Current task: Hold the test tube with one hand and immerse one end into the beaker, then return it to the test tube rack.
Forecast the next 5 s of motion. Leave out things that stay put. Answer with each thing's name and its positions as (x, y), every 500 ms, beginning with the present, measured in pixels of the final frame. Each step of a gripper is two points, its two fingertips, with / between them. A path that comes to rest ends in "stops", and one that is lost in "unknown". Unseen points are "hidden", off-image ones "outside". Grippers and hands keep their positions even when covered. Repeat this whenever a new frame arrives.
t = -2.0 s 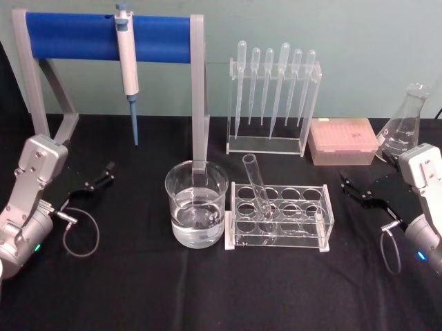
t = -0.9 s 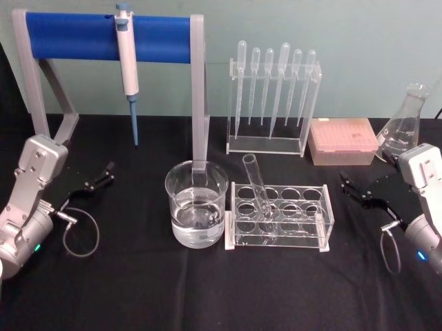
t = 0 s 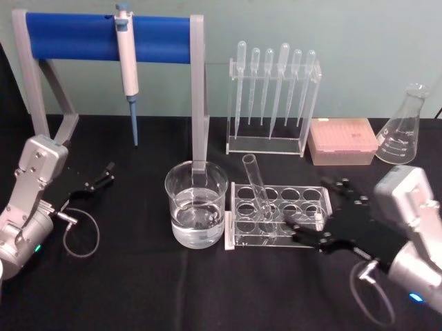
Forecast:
glass test tube: (260, 196) (260, 196) (260, 196) (262, 193) (269, 178) (280, 152) (282, 147) stops
robot's right gripper: (288, 221)/(322, 185) (238, 203)/(270, 166) (232, 190)/(257, 162) (241, 182)/(252, 171) (256, 156)/(265, 148) (269, 124)/(279, 118) stops

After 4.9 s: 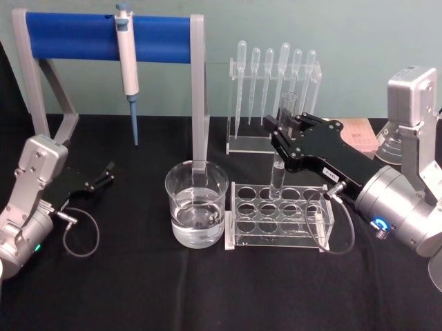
glass test tube: (282, 147) (282, 147) (282, 147) (281, 147) (281, 146) (231, 132) (212, 148) (205, 171) (200, 184) stops
robot's right gripper: (269, 125)/(278, 119) (269, 125)/(278, 119) (269, 125)/(278, 119) (269, 125)/(278, 119) (269, 125)/(278, 119) (222, 98)/(232, 91) (182, 134)/(191, 127) (186, 169)/(194, 162) stops

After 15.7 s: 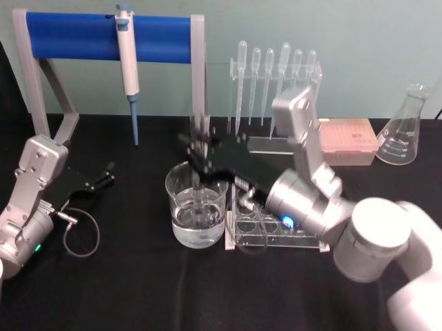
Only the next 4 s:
glass test tube: (199, 163) (227, 159) (254, 155) (275, 155) (270, 174) (266, 188) stops
robot's right gripper: (182, 141)/(191, 134) (197, 67)/(207, 60) (265, 94)/(275, 88) (263, 135)/(272, 129) (257, 154)/(266, 148) (250, 172)/(260, 164) (261, 197)/(288, 174) (351, 179)/(394, 160) (344, 184)/(387, 168)

